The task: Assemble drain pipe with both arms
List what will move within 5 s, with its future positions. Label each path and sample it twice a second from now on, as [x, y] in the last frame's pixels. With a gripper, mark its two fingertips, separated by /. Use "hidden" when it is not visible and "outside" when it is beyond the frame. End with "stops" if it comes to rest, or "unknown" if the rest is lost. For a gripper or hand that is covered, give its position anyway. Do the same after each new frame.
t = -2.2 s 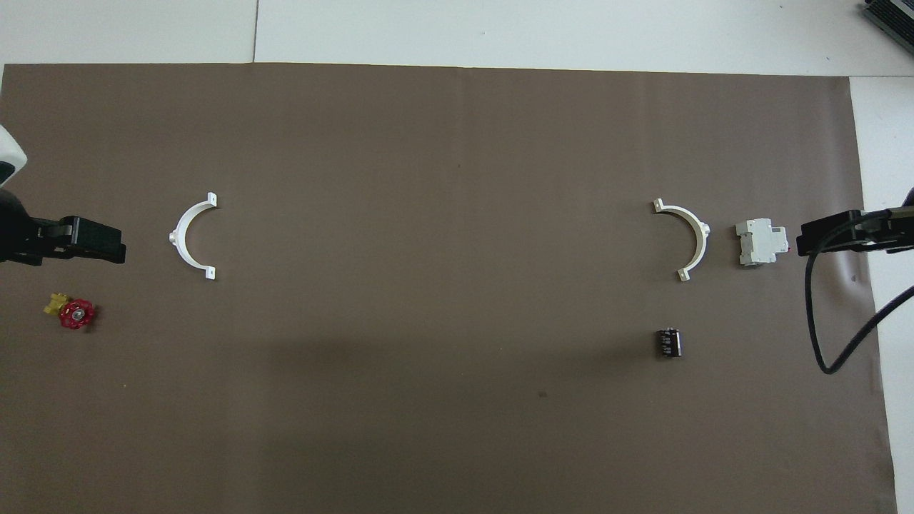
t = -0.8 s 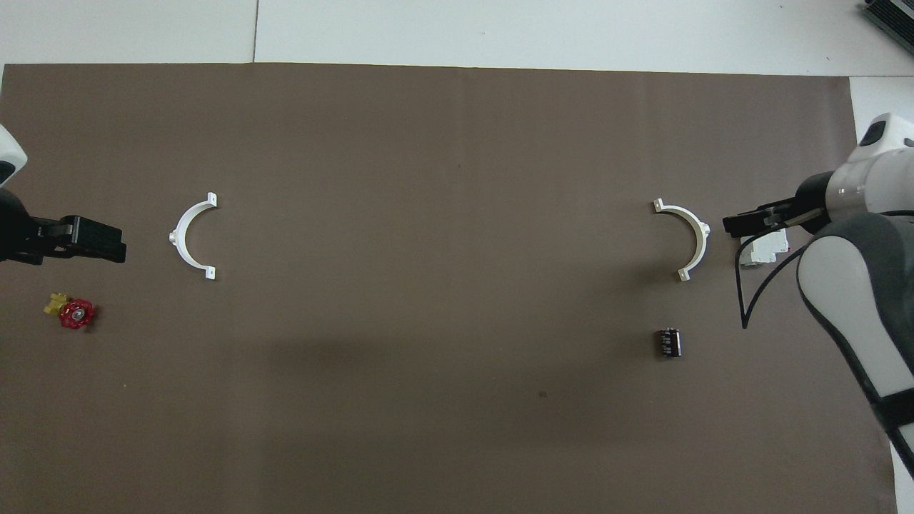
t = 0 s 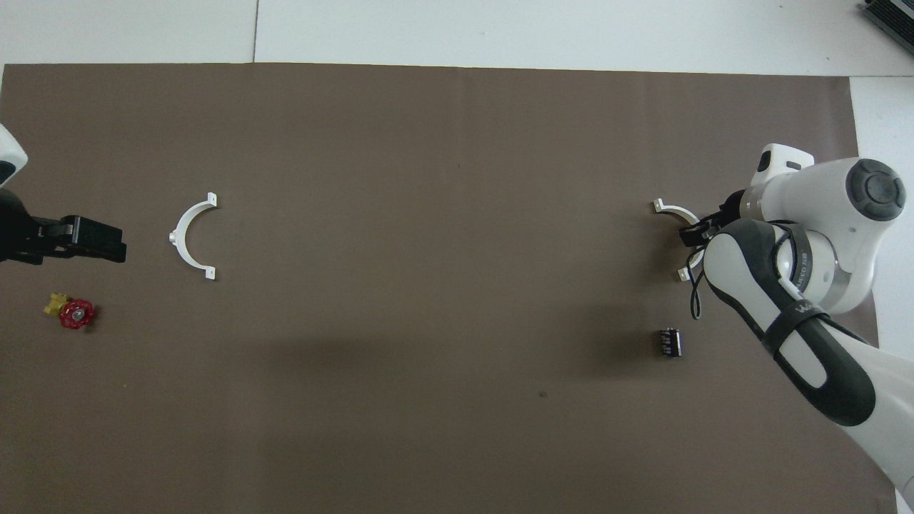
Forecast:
white half-ring pipe clamp: [685, 238] [685, 239] [671, 238] [610, 230] [519, 245] [482, 262] [468, 272] [465, 277] stops
robot's right gripper: [720, 209]/[684, 231] [710, 217]/[685, 234] [698, 219]/[689, 225] [628, 212]/[618, 215] [531, 243]/[521, 244] [496, 260]/[485, 262] [485, 265]/[475, 267] [485, 266]/[474, 269] [490, 263]/[463, 269] [563, 222]/[506, 226] [754, 224]/[688, 225]

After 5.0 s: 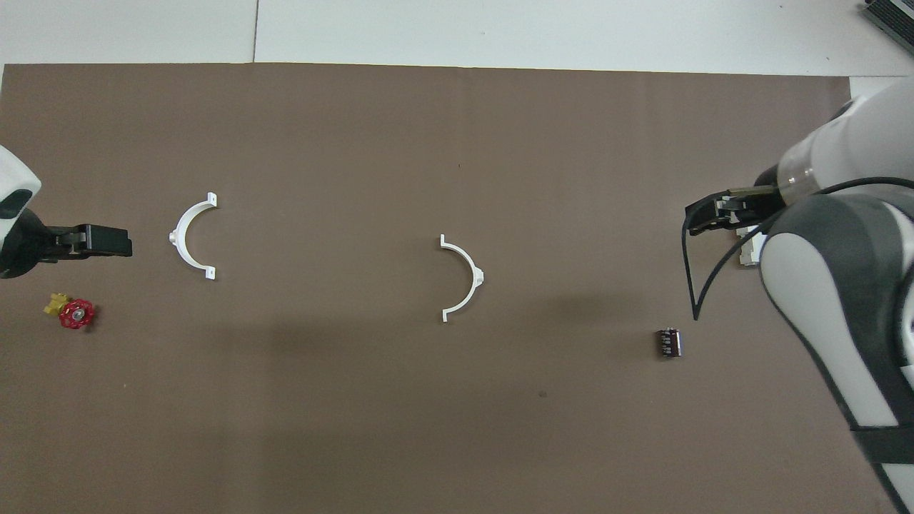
white half-ring pipe clamp: [193, 236] [193, 236] [193, 236] [193, 236] [193, 236] [193, 236] [193, 236] [199, 232] [228, 222] [286, 223] [357, 242]
robot's left gripper: [123, 246]/[52, 252] [180, 262]/[123, 270] [195, 262]/[143, 271] [200, 254]/[150, 267] [225, 238]/[182, 260] [224, 238]/[180, 259] [217, 236]/[174, 253] [208, 245]/[187, 251] [201, 244]/[197, 245] [277, 230]/[273, 232] [358, 264]/[355, 267]
robot's right gripper: [766, 226]/[699, 227] [877, 237]/[804, 238] [906, 242]/[825, 245] [894, 240]/[815, 247] [884, 243]/[806, 251] [895, 244]/[816, 251] stops

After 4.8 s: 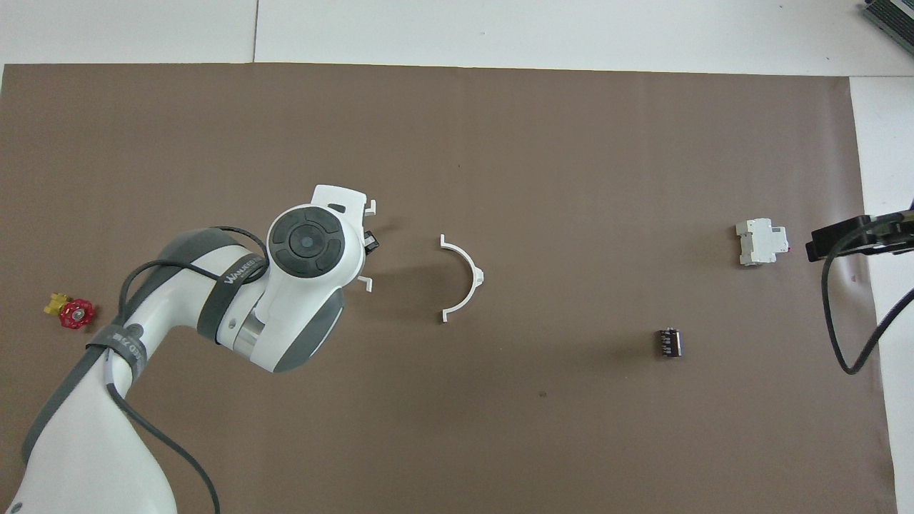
white half-ring pipe clamp: [350, 244] [369, 239] [398, 261] [408, 270] [412, 275] [415, 278] [416, 278] [417, 277] [421, 281] stops
robot's left gripper: [345, 261]/[342, 263] [368, 255]/[366, 258] [400, 276]/[397, 279] [405, 285]/[403, 287] [410, 288]/[407, 291] [411, 292]/[408, 295] [412, 293]/[409, 295] [414, 291]/[411, 294] [420, 298]/[417, 300] stops

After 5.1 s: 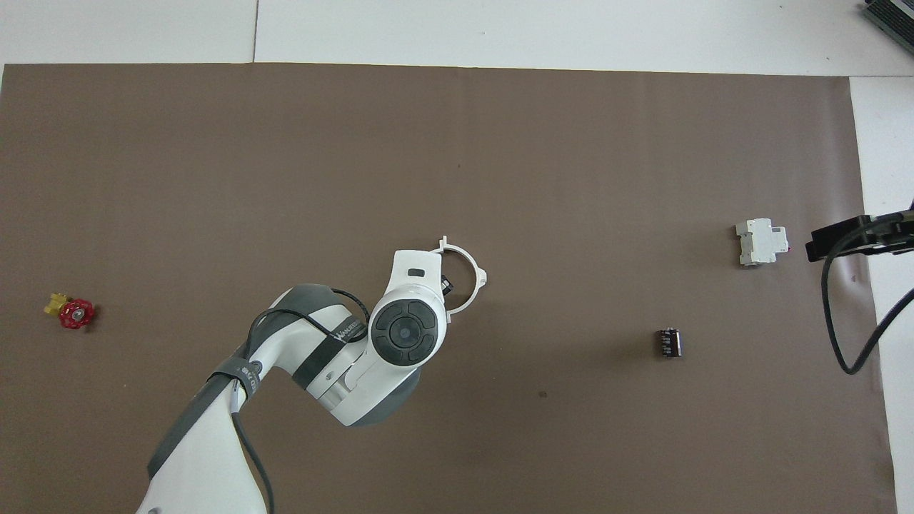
robot's left gripper: [422, 295]/[412, 304] [431, 286]/[394, 317] [367, 252]/[319, 280] [194, 241]/[127, 255] [133, 251]/[62, 260] [109, 283]/[29, 288] [124, 259]/[49, 262] [118, 248]/[41, 250] stops

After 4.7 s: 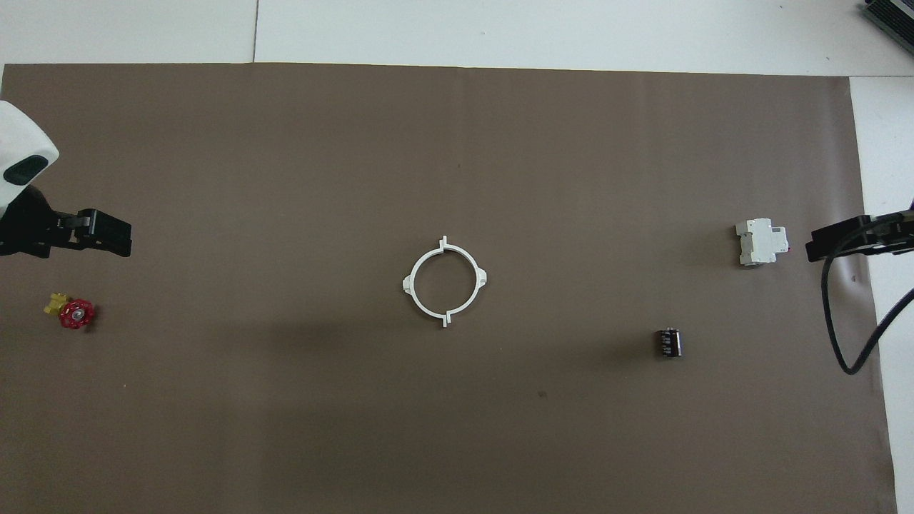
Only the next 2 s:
robot's left gripper: [121, 246]/[44, 248] [121, 244]/[44, 246] [121, 236]/[44, 237] [116, 235]/[38, 237] [100, 240]/[19, 243]

